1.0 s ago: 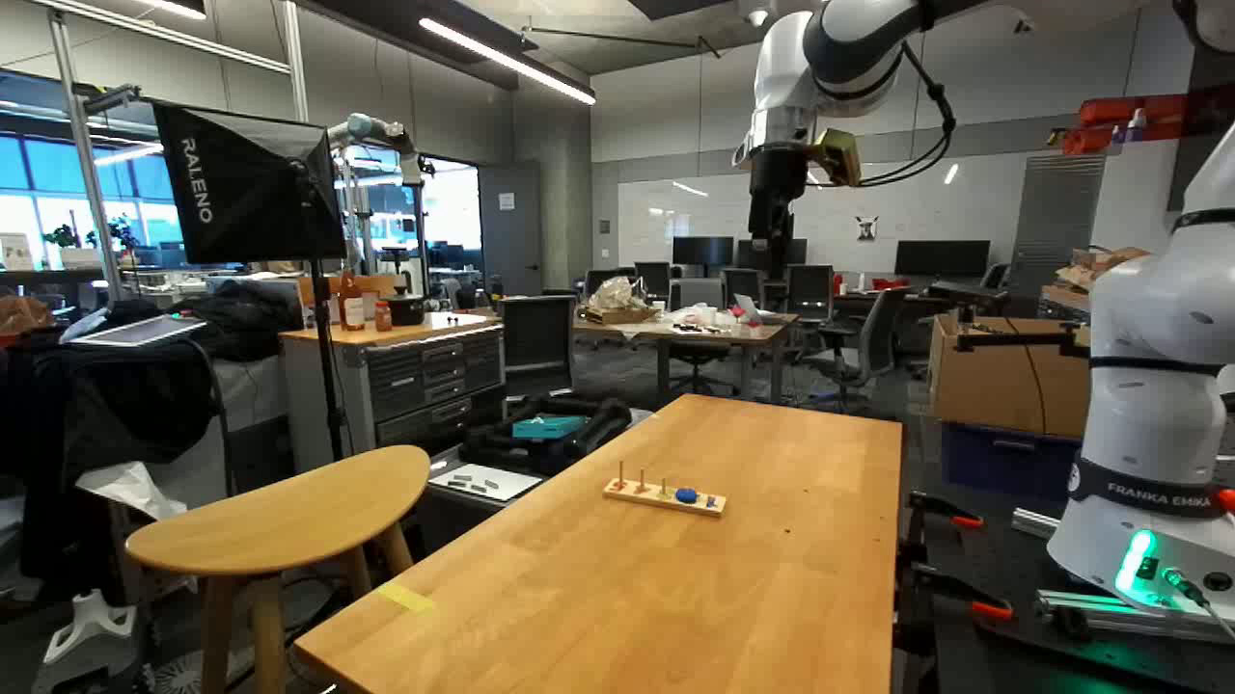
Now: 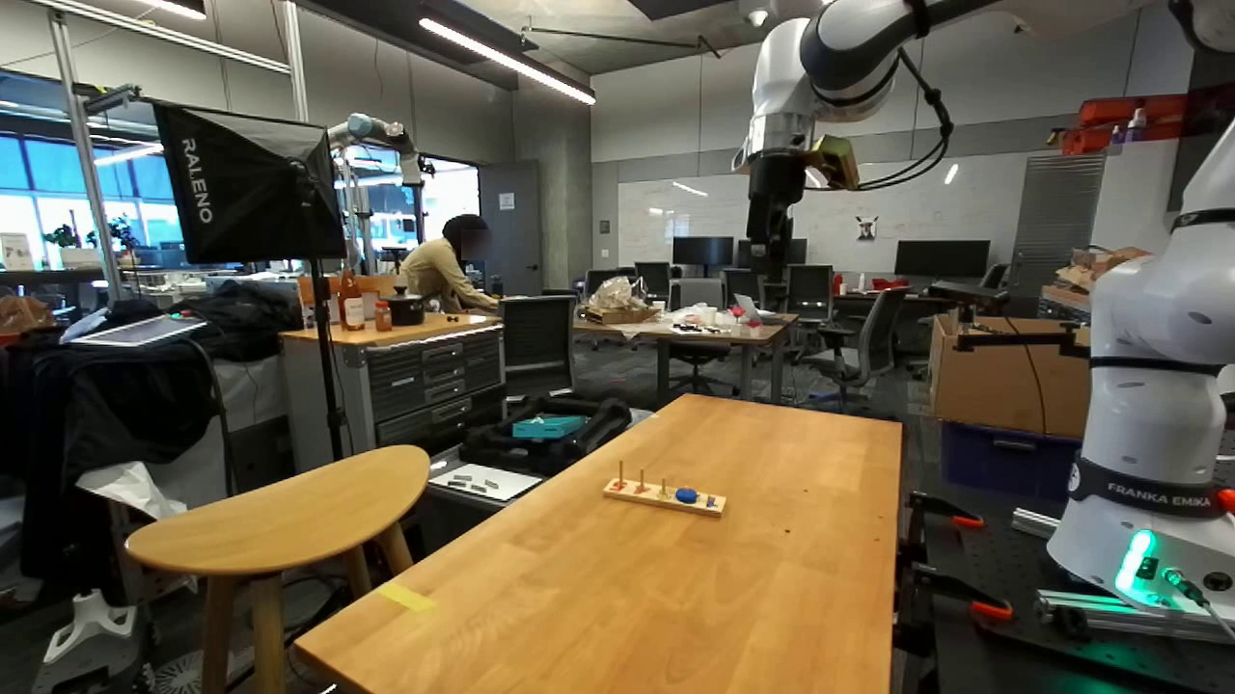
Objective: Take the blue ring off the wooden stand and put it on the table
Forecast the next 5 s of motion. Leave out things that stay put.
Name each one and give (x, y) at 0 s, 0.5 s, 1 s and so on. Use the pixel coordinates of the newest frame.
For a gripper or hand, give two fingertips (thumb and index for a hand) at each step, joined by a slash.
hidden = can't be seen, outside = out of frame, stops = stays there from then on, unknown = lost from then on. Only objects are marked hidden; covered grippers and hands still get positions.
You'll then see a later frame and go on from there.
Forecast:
blue ring: (687, 495) (687, 495) (687, 495) (687, 495) (687, 495) (687, 495) (687, 495) (686, 492) (667, 463) (647, 416) (668, 434)
human hand on the right: outside (1081, 359)/(1067, 368) (1060, 372)/(1044, 380) (1037, 377)/(1021, 388) (1026, 375)/(1011, 387) (1019, 374)/(1004, 386) (1021, 378)/(1005, 389) (1021, 375)/(1005, 386) (1025, 351)/(1009, 361) (1038, 380)/(1021, 391) outside
human hand on the left: (492, 303)/(500, 305) outside outside outside (467, 291)/(473, 297) (485, 291)/(491, 297) (498, 291)/(502, 297) (498, 290)/(502, 296) (517, 275)/(522, 281) (552, 273)/(561, 277) (552, 280)/(560, 284)
gripper: (774, 283)/(760, 276) (744, 331)/(723, 330) (741, 400)/(720, 407) (732, 445)/(714, 460) (719, 470)/(702, 487) (699, 473)/(680, 489) (697, 481)/(679, 496) (692, 491)/(683, 499) (669, 467)/(658, 473) (657, 413)/(643, 416) (703, 439)/(689, 444)

